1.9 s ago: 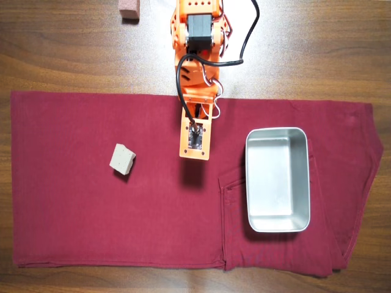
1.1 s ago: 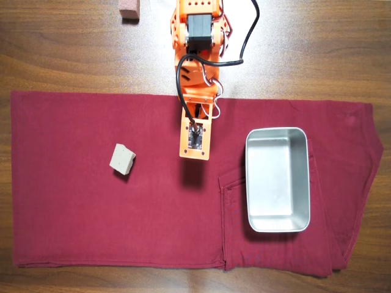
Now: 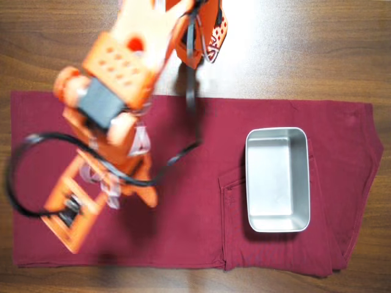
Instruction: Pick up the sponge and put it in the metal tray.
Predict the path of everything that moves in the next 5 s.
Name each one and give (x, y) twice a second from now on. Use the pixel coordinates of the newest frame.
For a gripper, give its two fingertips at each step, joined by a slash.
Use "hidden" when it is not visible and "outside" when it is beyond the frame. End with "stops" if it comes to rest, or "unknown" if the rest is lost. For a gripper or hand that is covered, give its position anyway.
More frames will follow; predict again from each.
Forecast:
beige sponge: hidden (123, 159) (123, 159) (122, 159) (118, 158) hidden hidden (269, 195) stops
orange robot gripper: (110, 186)/(153, 206) (99, 149)/(134, 172) (110, 154)/(144, 182) (111, 154)/(135, 177) (135, 154)/(153, 163) (243, 159)/(270, 155) (258, 168)/(298, 162) (268, 175)/(323, 168) (255, 176)/(323, 163) (209, 186)/(226, 184) (192, 189)/(197, 189)

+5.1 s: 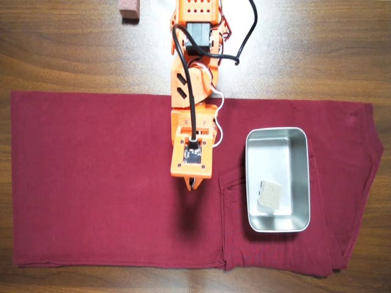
orange robot gripper: (189, 190)/(195, 189) (192, 148)/(197, 148) stops

